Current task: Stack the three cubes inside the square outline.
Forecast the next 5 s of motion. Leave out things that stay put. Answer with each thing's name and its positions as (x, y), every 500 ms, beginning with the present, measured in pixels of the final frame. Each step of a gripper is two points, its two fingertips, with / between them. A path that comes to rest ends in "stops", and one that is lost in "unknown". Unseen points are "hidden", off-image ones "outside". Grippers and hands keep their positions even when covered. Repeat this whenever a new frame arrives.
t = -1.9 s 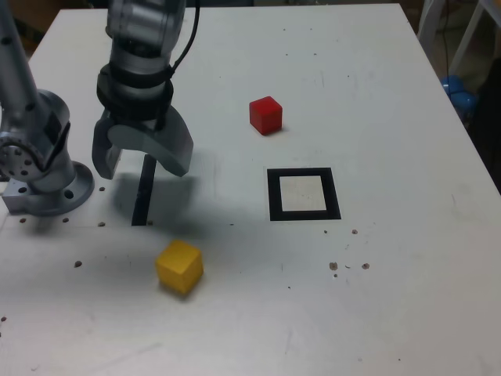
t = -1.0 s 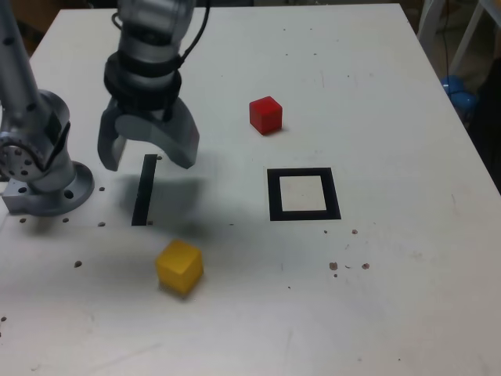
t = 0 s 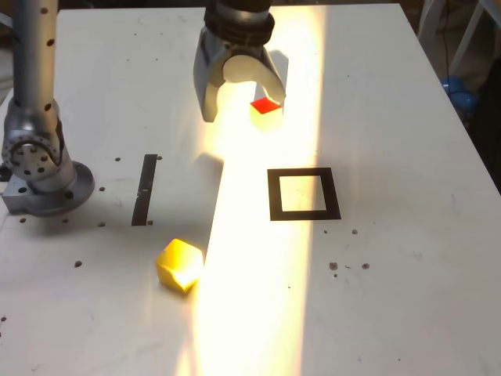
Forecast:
red cube: (266, 115) (266, 115) (266, 115) (266, 115) (265, 116) (276, 139) (286, 162) (295, 181) (299, 183) (303, 184) (306, 186)
gripper: (269, 116)/(211, 113) (282, 117)/(232, 113) (276, 124)/(240, 120) (264, 126)/(245, 124) (269, 127)/(251, 125) (290, 145)/(269, 141) (296, 174)/(274, 169) (302, 194)/(279, 188) (343, 200)/(283, 184) (325, 174)/(260, 155) (260, 203)/(195, 164)

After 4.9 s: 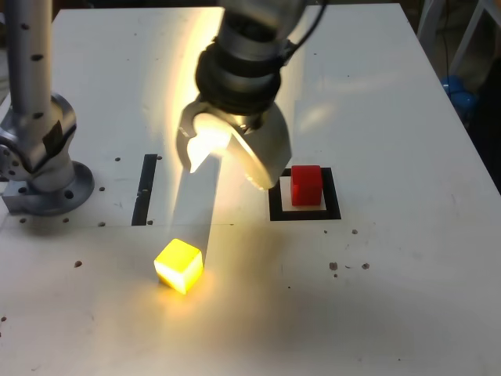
yellow cube: (179, 266) (179, 266) (179, 266) (179, 266) (176, 264) (190, 235) (258, 156) (307, 145) (312, 154) (310, 158) (308, 162)
gripper: (268, 198)/(203, 161) (223, 245)/(162, 199) (213, 293)/(155, 245) (184, 280)/(164, 265) (184, 279)/(166, 265) (191, 258)/(173, 244) (269, 173)/(247, 164) (313, 163)/(291, 157) (315, 171)/(295, 164) (351, 189)/(287, 165) (354, 183)/(288, 159)

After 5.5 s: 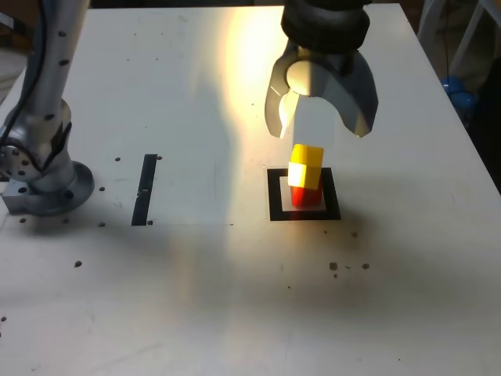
green cube: hidden hidden hidden hidden hidden hidden hidden hidden hidden (294, 364) (289, 290)
gripper: (360, 152)/(287, 127) (360, 204)/(278, 172) (358, 306)/(266, 268) (370, 363)/(276, 328) outside outside outside outside outside outside (305, 285)/(278, 276)

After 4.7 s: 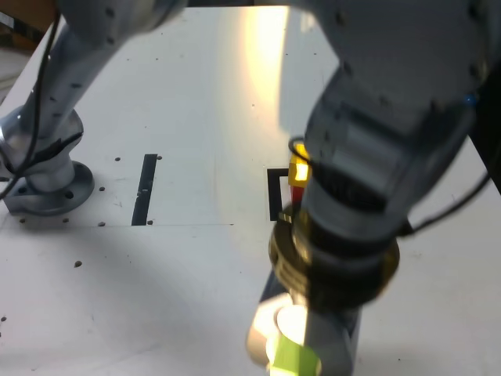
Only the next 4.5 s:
green cube: (294, 364) (286, 240) (286, 157) (296, 126) (305, 131) (308, 140) stops
gripper: (314, 365)/(285, 354) (303, 244)/(277, 236) (299, 154)/(276, 148) (309, 129)/(287, 123) (318, 136)/(297, 130) (363, 150)/(292, 129) (352, 133)/(280, 113) (280, 112)/(207, 94) (229, 142)/(158, 126) (194, 178)/(126, 163)

